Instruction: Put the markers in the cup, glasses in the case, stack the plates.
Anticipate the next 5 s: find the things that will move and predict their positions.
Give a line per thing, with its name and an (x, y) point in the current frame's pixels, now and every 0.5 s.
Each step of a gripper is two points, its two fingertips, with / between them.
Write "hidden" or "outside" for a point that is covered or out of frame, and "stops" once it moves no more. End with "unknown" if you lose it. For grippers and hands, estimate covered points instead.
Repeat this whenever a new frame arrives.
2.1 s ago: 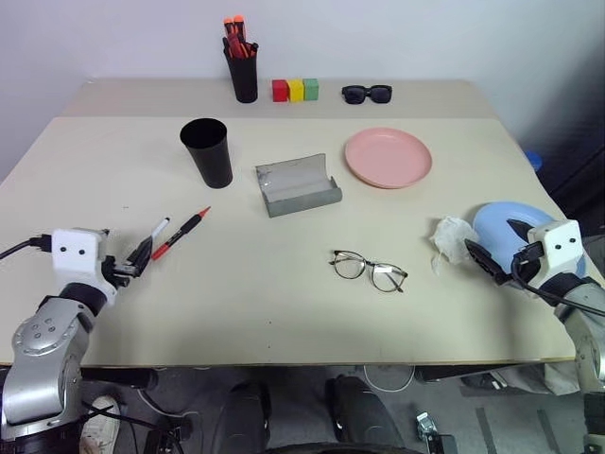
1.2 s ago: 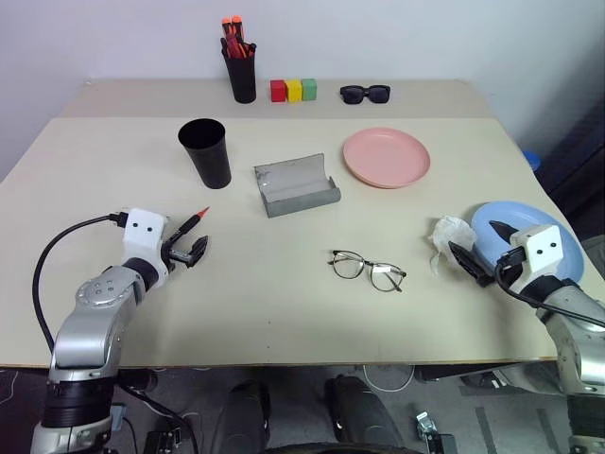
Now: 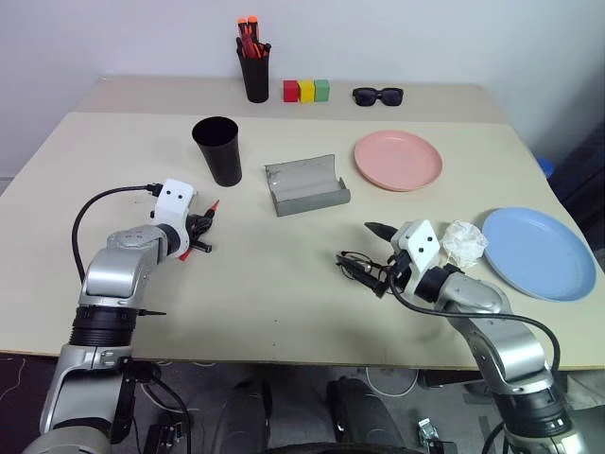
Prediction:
red and black marker: (199, 230) (185, 154) (193, 82) (195, 91) (201, 95) (201, 97) (216, 144) stops
white and black marker: hidden hidden (148, 239) (148, 239) (148, 239) (148, 239) hidden hidden (155, 235) (156, 197) (167, 59)
left gripper: (206, 217)/(211, 220) (182, 139)/(189, 139) (191, 68)/(197, 68) (191, 78)/(198, 78) (199, 79)/(205, 80) (194, 83)/(207, 83) (170, 74)/(198, 72) (156, 150)/(186, 151) (154, 232)/(181, 236) (153, 187)/(161, 188) (163, 51)/(170, 50)
right gripper: (336, 255)/(364, 223) (329, 208)/(366, 186) (313, 204)/(349, 179) (310, 199)/(346, 175) (304, 203)/(339, 178) (304, 203)/(339, 178) (302, 209)/(336, 179) (305, 225)/(335, 192) (309, 238)/(335, 203) (313, 231)/(342, 200) (319, 189)/(359, 170)

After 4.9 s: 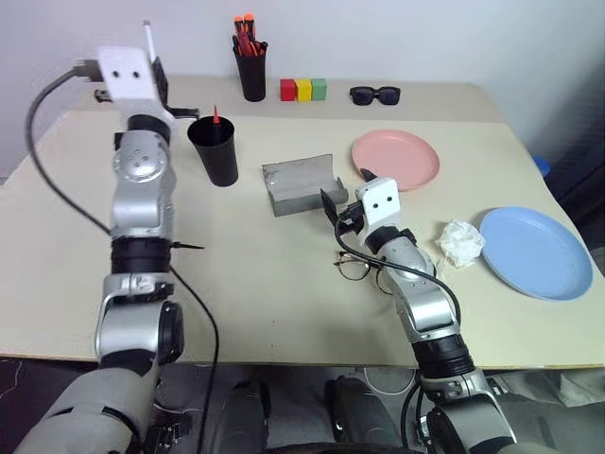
white and black marker: (154, 64) (192, 47) hidden hidden (211, 161) stops
gray glasses case: (300, 185) (300, 185) (300, 185) (300, 185) (301, 186) (302, 194) (294, 225) (292, 235) stops
left gripper: (150, 58)/(157, 57) (190, 52)/(200, 51) (194, 86)/(213, 85) (231, 123)/(252, 127) (303, 181)/(317, 195) (306, 208)/(312, 214) (286, 243)/(292, 251) (286, 248)/(289, 260) (285, 241)/(288, 254) (283, 278)/(285, 290) (280, 288)/(284, 300)
right gripper: (320, 188)/(361, 169) (317, 191)/(357, 172) (320, 191)/(361, 172) (344, 208)/(383, 184) (391, 240)/(429, 209) (387, 259)/(425, 227) (365, 274)/(396, 237) (360, 272)/(387, 234) (369, 275)/(392, 235) (367, 278)/(385, 242) (375, 270)/(382, 255)

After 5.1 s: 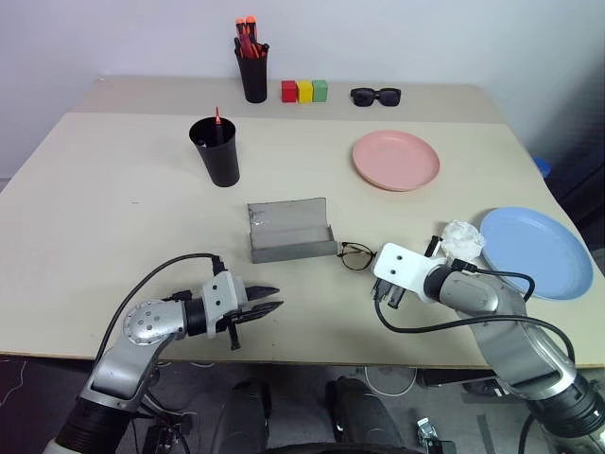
gray glasses case: (291, 231) (285, 232) (285, 232) (285, 233) (293, 233) (292, 239) (293, 250) (292, 262) stops
thin-framed eyeglasses: (373, 261) (309, 203) (293, 222) (292, 238) (299, 242) (296, 246) (297, 252) hidden hidden hidden hidden
pink plate: (392, 159) (392, 159) (392, 159) (392, 159) (392, 159) (392, 159) (392, 159) (392, 159) (391, 159) (391, 153) (438, 148)
left gripper: (280, 289)/(284, 302) (239, 238)/(247, 248) (234, 228)/(240, 234) (231, 215)/(235, 217) (260, 186)/(264, 189) (280, 200)/(284, 204) (287, 220)/(291, 225) (285, 250)/(288, 254) (274, 226)/(276, 229) (260, 234)/(263, 237) (265, 237)/(268, 241)
right gripper: (376, 269)/(381, 258) (311, 199)/(312, 193) (291, 214)/(294, 195) (289, 226)/(292, 190) (318, 242)/(334, 205) (357, 264)/(381, 233) (360, 258)/(383, 228) (361, 235)/(380, 209) (376, 190)/(381, 176) (380, 189)/(384, 178) (420, 195)/(423, 186)

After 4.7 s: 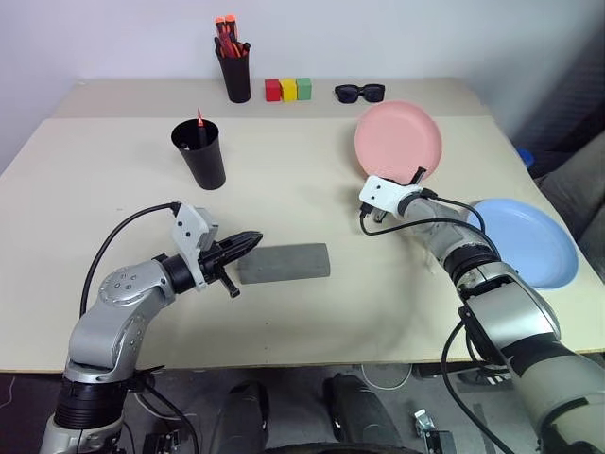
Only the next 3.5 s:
pink plate: (398, 144) (465, 150) (531, 225) (526, 241) (530, 244) stops
left gripper: (259, 233)/(263, 236) (268, 240)/(272, 244) (285, 239)/(289, 243) (289, 244)/(293, 248) stops
right gripper: (381, 187)/(385, 178) (446, 200)/(449, 192) (515, 268)/(519, 259) (491, 260)/(510, 226) (443, 253)/(452, 226) (467, 247)/(476, 224) (509, 240)/(521, 220) (532, 234)/(549, 215)

